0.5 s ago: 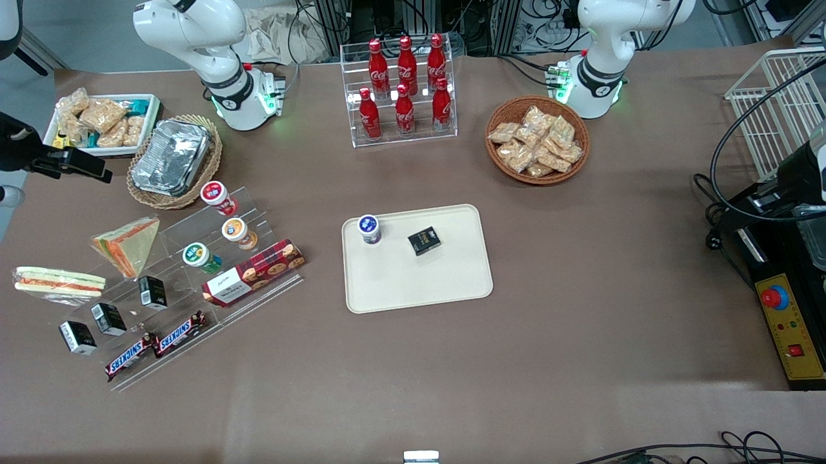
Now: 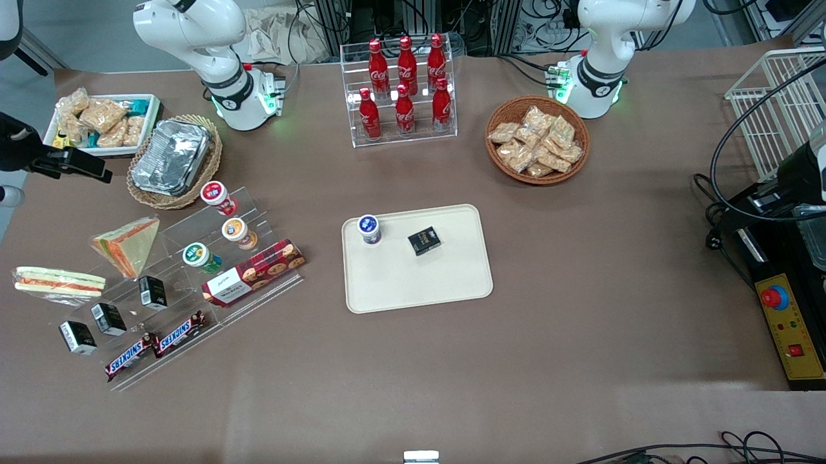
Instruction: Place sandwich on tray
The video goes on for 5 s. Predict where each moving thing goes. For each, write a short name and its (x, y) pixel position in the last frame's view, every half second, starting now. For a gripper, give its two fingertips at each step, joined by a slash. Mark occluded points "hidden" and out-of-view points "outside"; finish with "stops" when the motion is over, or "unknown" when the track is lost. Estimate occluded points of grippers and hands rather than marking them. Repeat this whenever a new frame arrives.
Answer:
wrapped triangular sandwich: (59, 285) (59, 285) (59, 285) (59, 285) (59, 285) (60, 285) (61, 288) (54, 288) (56, 277) (92, 257) (167, 250)
gripper: (64, 174)/(110, 178) (47, 182)/(95, 189) (20, 190)/(51, 219) (2, 235)/(2, 277) (31, 258)/(19, 299) (53, 266)/(39, 304) (60, 277)/(47, 302) (55, 288)/(47, 304) (42, 274)/(39, 284) (86, 258)/(90, 267) (158, 254)/(166, 259)

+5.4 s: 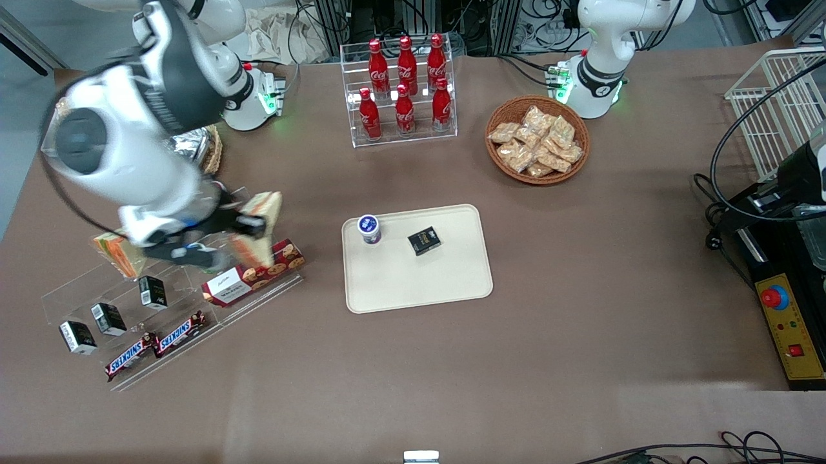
wrapped triangular sandwich: (257, 229) (348, 233) (368, 237) (381, 250) (395, 264) (400, 278) (400, 291) stops
gripper: (247, 235)/(257, 236) (343, 230)/(354, 229) (361, 230)/(371, 228) (366, 230)/(376, 228) (384, 261)/(391, 254) (388, 280)/(390, 272) (399, 296)/(399, 288) (403, 299)/(403, 291) (404, 304)/(403, 284) (402, 309)/(403, 277) (346, 306)/(362, 271)

